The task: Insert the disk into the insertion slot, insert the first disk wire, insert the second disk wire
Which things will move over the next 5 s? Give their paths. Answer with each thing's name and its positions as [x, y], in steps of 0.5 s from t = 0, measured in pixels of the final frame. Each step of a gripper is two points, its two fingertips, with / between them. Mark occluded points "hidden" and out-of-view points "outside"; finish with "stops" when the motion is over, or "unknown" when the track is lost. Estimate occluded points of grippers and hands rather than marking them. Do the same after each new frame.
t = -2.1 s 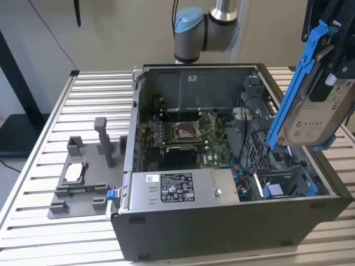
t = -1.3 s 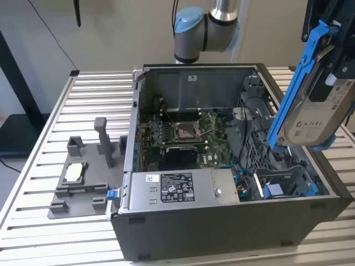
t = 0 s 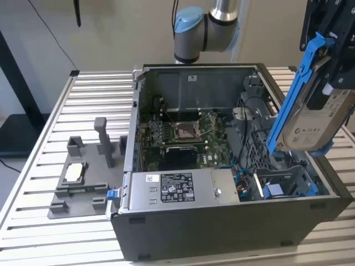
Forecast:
hard disk in blue caddy: [317, 103] [317, 108] [317, 113] [318, 118] [317, 123] [314, 128] [313, 130] [312, 132] [311, 133] [309, 135] [306, 139]
black two-finger gripper: [314, 109]/[309, 99] [315, 114]/[309, 104] [315, 119]/[310, 108] [315, 124]/[310, 113] [315, 128]/[309, 118] [313, 133]/[307, 122] [311, 136]/[306, 125] [310, 137]/[305, 127] [309, 138]/[304, 128] [308, 140]/[302, 130] [305, 144]/[300, 133]

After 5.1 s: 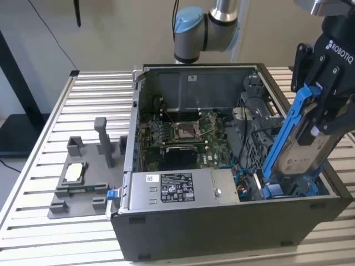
hard disk in blue caddy: [306, 140] [303, 142] [301, 145] [299, 147] [298, 148] [296, 149] [295, 152] [293, 154] [292, 157] [291, 158] [290, 161]
black two-finger gripper: [304, 145]/[299, 134] [301, 147]/[296, 136] [299, 149]/[294, 138] [297, 150]/[292, 140] [296, 152]/[291, 141] [295, 153]/[290, 142] [293, 155]/[288, 144] [292, 157]/[287, 147] [290, 160]/[285, 150] stops

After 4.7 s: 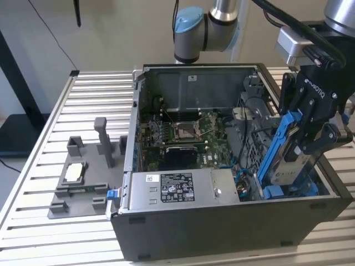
hard disk in blue caddy: [291, 158] [289, 163] [288, 165] [288, 165] [287, 166] [286, 167] [285, 169] [284, 170] [276, 196] stops
black two-finger gripper: [290, 161]/[285, 150] [291, 163]/[284, 148] [292, 164]/[283, 147] [291, 163]/[283, 148] [291, 163]/[283, 148] [291, 163]/[283, 148] [291, 163]/[283, 148] [291, 162]/[283, 147] [291, 162]/[283, 147] [292, 158]/[284, 142] [289, 151]/[281, 136]

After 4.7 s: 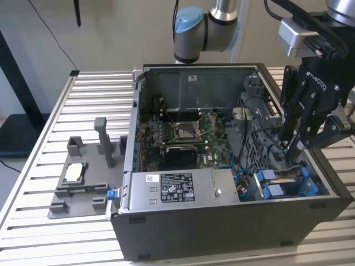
black two-finger gripper: [292, 157]/[285, 140] [287, 147]/[279, 134] [284, 141]/[276, 129] [283, 139]/[275, 127] [282, 137]/[275, 126] [281, 136]/[275, 124] [279, 134]/[276, 127] [278, 133]/[276, 129] stops

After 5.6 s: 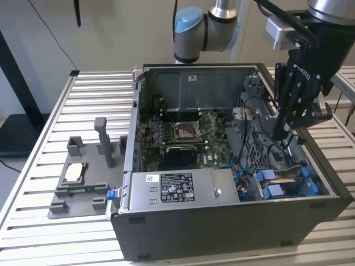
black disk wire: [273, 140] [274, 141] [275, 142] [277, 143] [278, 144] [279, 145] stops
black two-finger gripper: [280, 139]/[278, 136] [283, 145]/[281, 143] [285, 150]/[284, 147] [288, 154]/[287, 151] [291, 157]/[290, 154] [295, 161]/[293, 158] [298, 166]/[296, 163] [298, 168]/[296, 165] [298, 170]/[296, 167] [298, 172]/[296, 169] [296, 172]/[295, 170]

